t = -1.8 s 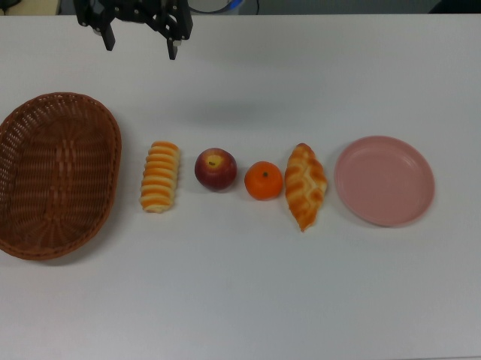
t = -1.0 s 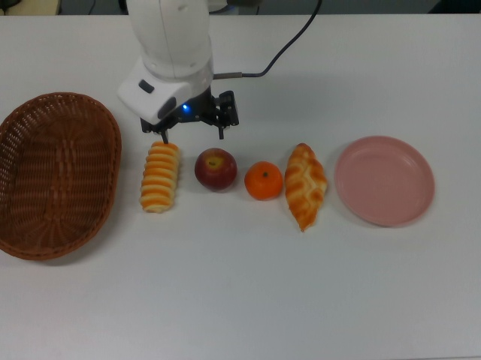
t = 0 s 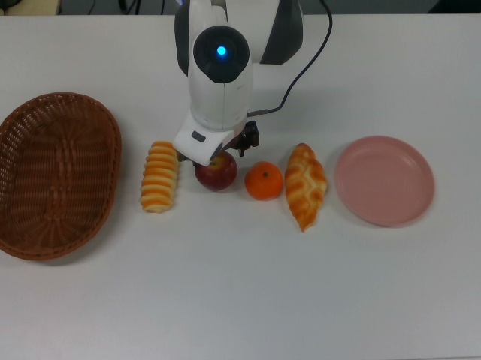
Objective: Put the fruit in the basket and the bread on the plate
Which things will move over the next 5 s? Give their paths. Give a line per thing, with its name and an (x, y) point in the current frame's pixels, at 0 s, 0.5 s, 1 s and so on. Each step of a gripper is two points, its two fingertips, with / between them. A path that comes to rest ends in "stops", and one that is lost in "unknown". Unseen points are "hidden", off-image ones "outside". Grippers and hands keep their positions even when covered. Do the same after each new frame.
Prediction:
red apple: (216, 169) (215, 171) (154, 141) (93, 117) (50, 125) (59, 154) (78, 180) (51, 181) (34, 176) (51, 175) (59, 171)
ridged bread roll: (160, 177) (160, 177) (160, 177) (160, 177) (160, 177) (160, 177) (160, 177) (160, 177) (160, 177) (162, 177) (189, 173)
gripper: (196, 162)/(239, 154) (196, 166)/(233, 159) (171, 152)/(211, 148) (67, 100)/(113, 106) (26, 107)/(65, 118) (23, 122)/(68, 134) (81, 130)/(128, 140) (141, 145)/(185, 151) (142, 159)/(183, 165) (151, 162)/(173, 166) (183, 159)/(192, 160)

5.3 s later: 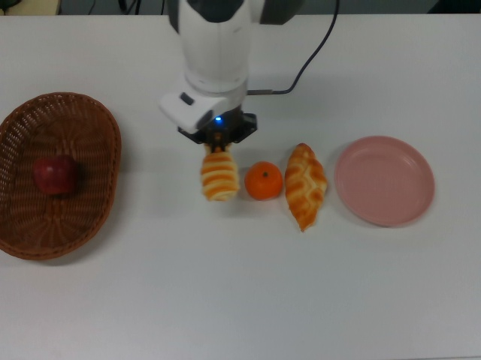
ridged bread roll: (219, 166) (304, 154) (368, 148) (365, 175) (362, 176) (368, 174) stops
orange tangerine: (264, 181) (264, 181) (264, 181) (264, 181) (264, 181) (264, 181) (260, 181) (252, 181) (223, 186) (135, 168) (87, 147)
gripper: (216, 151)/(222, 151) (293, 141)/(298, 140) (357, 135)/(362, 134) (359, 156)/(371, 155) (324, 159)/(360, 160) (270, 160)/(315, 166) (242, 163)/(285, 171) (233, 170)/(272, 178) (208, 176)/(240, 183) (126, 159)/(162, 171) (74, 128)/(108, 141)

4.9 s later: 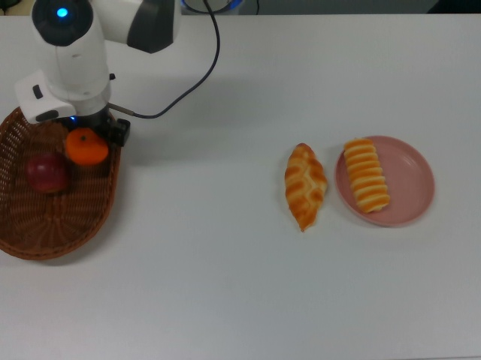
red apple: (47, 173) (43, 170) (38, 172) stops
orange tangerine: (86, 146) (91, 149) (85, 169) stops
pointed braided bread: (305, 186) (305, 186) (305, 186) (305, 186) (305, 186) (305, 187) (301, 192) (376, 167) (403, 159) (393, 160) (393, 160)
gripper: (77, 132)/(111, 145) (64, 122)/(106, 139) (157, 137)/(203, 147) (277, 141)/(321, 142) (286, 160)/(328, 159) (292, 171)/(320, 171) (299, 174)/(308, 174) (365, 152)/(374, 151) (397, 142)/(405, 140) (383, 138)/(418, 134) (298, 79)/(349, 87)

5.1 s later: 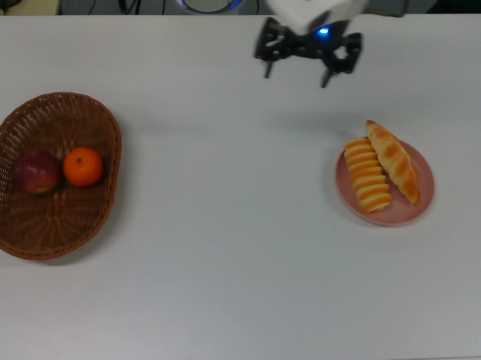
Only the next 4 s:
gripper: (270, 74)/(322, 83) (189, 41)/(244, 49) (170, 40)/(224, 51) (150, 34)/(205, 45) (150, 34)/(204, 44) (146, 35)/(203, 40) (144, 35)/(202, 41) (147, 38)/(205, 40) (149, 38)/(206, 40)

